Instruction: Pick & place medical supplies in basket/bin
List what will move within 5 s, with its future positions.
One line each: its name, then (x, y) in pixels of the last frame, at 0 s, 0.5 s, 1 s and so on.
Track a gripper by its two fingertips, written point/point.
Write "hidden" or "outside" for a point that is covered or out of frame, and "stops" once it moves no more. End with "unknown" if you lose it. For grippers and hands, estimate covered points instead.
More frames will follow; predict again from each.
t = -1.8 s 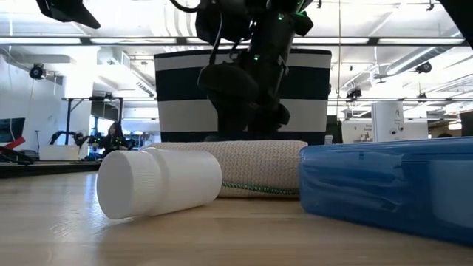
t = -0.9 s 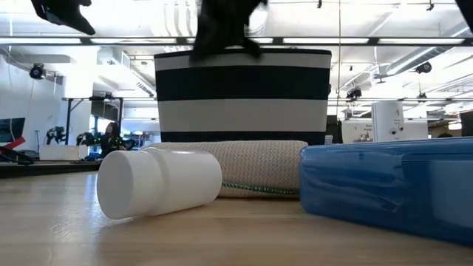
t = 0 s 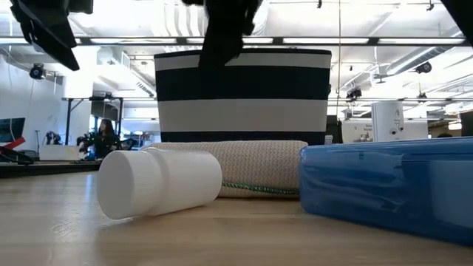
beige elastic bandage roll: (226, 169) (226, 169) (226, 169) (226, 169) (226, 169) (226, 169) (226, 169) (226, 169) (226, 169) (231, 169) (236, 109)
robot's left gripper: (77, 67)/(75, 50) (76, 68)/(74, 51) (76, 68)/(74, 51) (76, 68)/(75, 51) (77, 68)/(75, 51) (84, 65)/(84, 46) (132, 69)/(122, 54) (156, 138)/(132, 128) (177, 129)/(157, 117) (194, 167)/(176, 169) (193, 172)/(183, 180)
robot's right gripper: (202, 70)/(203, 79) (199, 133)/(194, 132) (202, 172)/(198, 164) (194, 172)/(193, 167) (167, 35)/(173, 36) (247, 57)/(259, 62) (251, 26)/(264, 35) (287, 20)/(293, 25) (303, 51)/(305, 50) (298, 48)/(302, 48) (297, 40)/(303, 40)

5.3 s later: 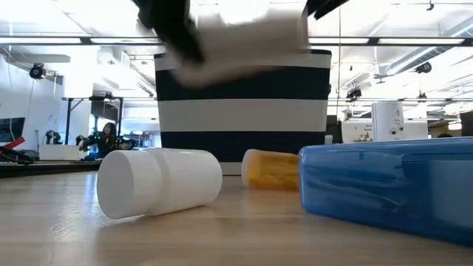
white pill bottle: (159, 183) (159, 183) (159, 183) (159, 183) (159, 183) (159, 183) (159, 183) (159, 183) (153, 181) (146, 180) (176, 88)
robot's left gripper: (204, 74)/(203, 72) (212, 44)/(216, 43) (192, 46)/(202, 44) outside outside outside (109, 29)/(107, 2) (134, 101)/(151, 65) (171, 125)/(214, 104) (132, 190)/(164, 192) (176, 53)/(182, 42)
robot's right gripper: (303, 18)/(313, 19) outside (312, 4)/(318, 24) (299, 70)/(295, 84) (276, 158)/(283, 161) (261, 175)/(271, 175) (218, 3)/(225, 9) (258, 22)/(274, 32) (283, 14)/(296, 23) (306, 17)/(318, 26) (302, 2)/(316, 13)

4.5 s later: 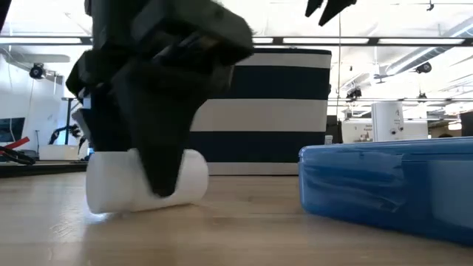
white pill bottle: (146, 180) (176, 88) (200, 15) hidden hidden hidden hidden hidden hidden hidden hidden
blue first aid kit: (399, 188) (399, 188) (399, 188) (399, 188) (399, 188) (397, 188) (391, 181) (371, 120) (266, 21) (278, 10) hidden
robot's left gripper: (132, 190)/(164, 192) (176, 53)/(182, 42) (206, 29)/(219, 16) outside outside (256, 84)/(309, 13) (311, 245)/(395, 178) (308, 209)/(376, 151) (235, 33)/outside outside (230, 31)/(248, 2)
robot's right gripper: (306, 17)/(318, 26) (302, 2)/(316, 13) (305, 11)/(320, 19) (405, 41)/(395, 63) outside outside outside (389, 42)/(389, 133) outside (272, 24)/(280, 31) outside/(300, 1)

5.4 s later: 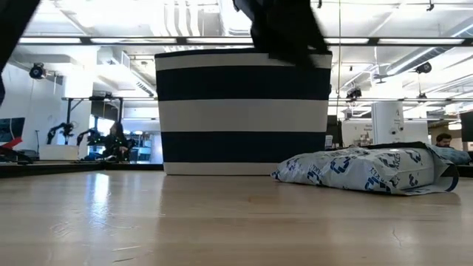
white packet with blue print: (368, 169) (368, 169) (368, 169) (355, 171) (344, 147) (317, 82) (290, 16) hidden hidden hidden hidden
robot's left gripper: (315, 64)/(323, 48) (276, 101)/(293, 86) (268, 124)/(297, 85) (289, 180)/(323, 151) (311, 168)/(345, 140) (259, 16)/outside outside outside outside outside outside
robot's right gripper: outside (381, 33)/(396, 63) (369, 126)/(392, 157) (348, 157)/(371, 197) (310, 138)/(326, 176) (273, 13)/(274, 35) (272, 2)/(284, 16) outside outside outside outside/(388, 37)

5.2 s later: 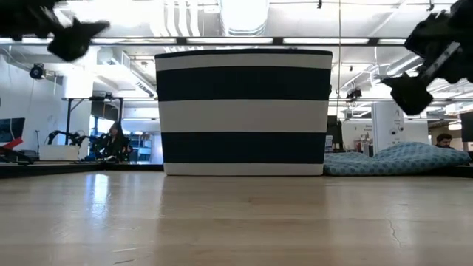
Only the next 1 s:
robot's left gripper: (111, 26)/(92, 0) (117, 106)/(100, 95) (110, 148)/(91, 148)
robot's right gripper: (415, 34)/(382, 77) (406, 79)/(381, 116) (406, 86)/(383, 122)

